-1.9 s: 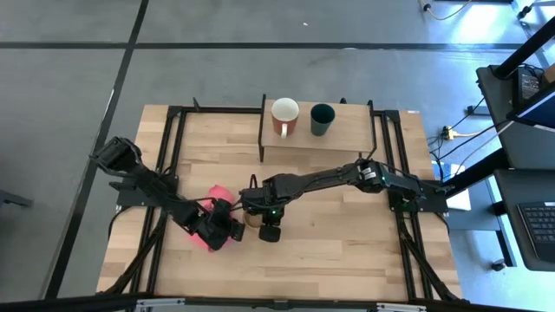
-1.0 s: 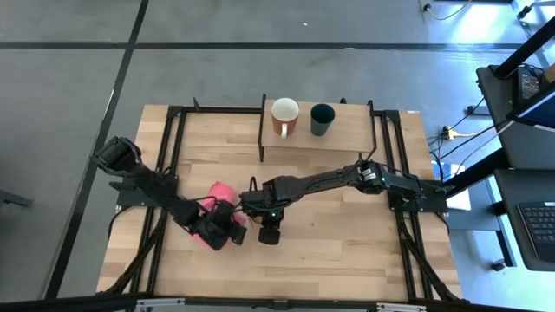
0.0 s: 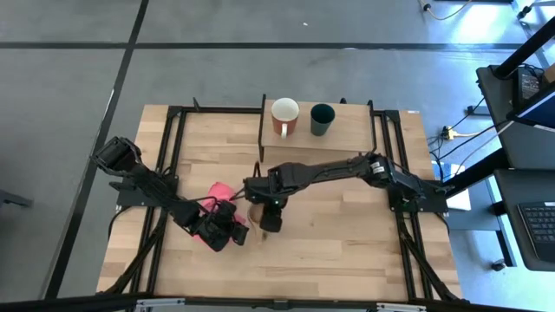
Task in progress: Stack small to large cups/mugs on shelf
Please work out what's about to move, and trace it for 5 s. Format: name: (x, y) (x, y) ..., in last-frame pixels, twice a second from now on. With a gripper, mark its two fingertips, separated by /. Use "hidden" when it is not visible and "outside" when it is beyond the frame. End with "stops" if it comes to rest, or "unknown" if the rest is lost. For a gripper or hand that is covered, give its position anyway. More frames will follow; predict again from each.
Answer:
wooden cup with handle: (259, 220) (259, 220) (259, 220) (260, 219) (260, 218) (261, 218) (265, 220) (272, 216) (288, 200) (322, 179) (349, 162)
robot's right gripper: (269, 216)/(270, 210) (268, 201)/(270, 196) (262, 205)/(264, 200) (265, 205)/(266, 199) (264, 204)/(265, 199) (264, 205)/(266, 199) (266, 202)/(267, 200) (274, 200)/(275, 198) (293, 185)/(294, 183) (333, 164)/(334, 162) (356, 146)/(357, 144)

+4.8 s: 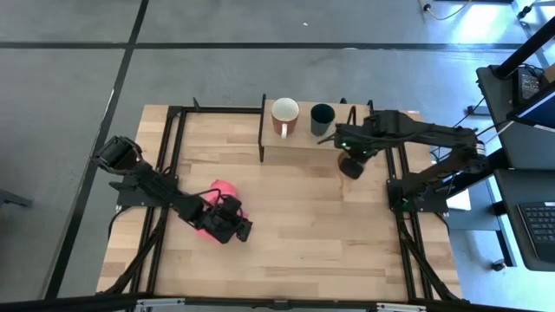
wooden cup with handle: (348, 169) (351, 150) (351, 139) (350, 133) (350, 128) stops
robot's left gripper: (249, 220)/(252, 223) (251, 221)/(254, 223) (251, 221)/(254, 223) (251, 221)/(254, 223) (251, 221)/(254, 223) (251, 221)/(254, 223) (251, 221)/(254, 223) (268, 199)/(271, 202) (300, 170)/(301, 175) (299, 188)/(299, 194) (259, 178)/(258, 184)
robot's right gripper: (354, 155)/(355, 153) (358, 136)/(359, 134) (358, 121)/(360, 119) (356, 117)/(357, 115) (353, 117)/(354, 115) (355, 115)/(357, 111) (358, 111)/(361, 107) (347, 100)/(350, 95) (344, 142)/(342, 135) (311, 193)/(309, 186) (362, 167)/(360, 161)

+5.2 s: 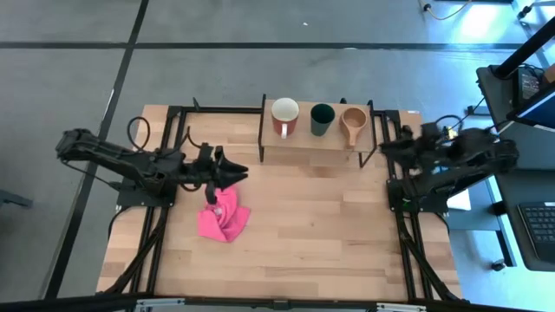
robot's left gripper: (250, 170)/(249, 175) (239, 174)/(237, 179) (230, 189)/(226, 195) (231, 174)/(229, 179) (230, 171)/(228, 175) (232, 180)/(231, 184) (233, 184)/(232, 188) stops
robot's right gripper: (378, 153)/(377, 148) (393, 158)/(389, 153) (379, 188)/(374, 181) (390, 179)/(386, 173) (371, 188)/(367, 182) (361, 191)/(358, 185) (351, 195)/(350, 188) stops

